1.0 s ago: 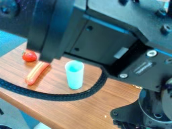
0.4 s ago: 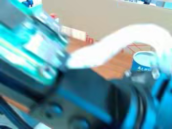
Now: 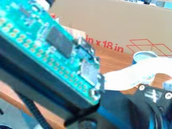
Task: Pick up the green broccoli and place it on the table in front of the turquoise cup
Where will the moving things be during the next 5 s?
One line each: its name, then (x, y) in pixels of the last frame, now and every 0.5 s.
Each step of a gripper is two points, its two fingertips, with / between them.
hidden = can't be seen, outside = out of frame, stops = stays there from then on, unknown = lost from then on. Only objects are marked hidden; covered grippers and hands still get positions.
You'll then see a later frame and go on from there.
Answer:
green toy broccoli: hidden hidden hidden hidden hidden hidden (128, 128) (129, 125) (120, 117) (97, 108) (84, 95)
black robot gripper: outside outside outside outside outside outside outside outside (115, 128)/(128, 128) (95, 123)/(105, 124) (83, 109)/(91, 108)

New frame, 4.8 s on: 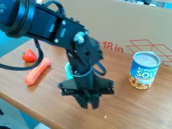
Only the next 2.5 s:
green toy broccoli: (87, 94) (79, 96) (77, 97) stops
black robot gripper: (85, 108)/(95, 109) (78, 109)/(87, 108) (77, 113)/(85, 113) (82, 110)/(99, 113) (87, 106)/(112, 113) (91, 103)/(123, 113)

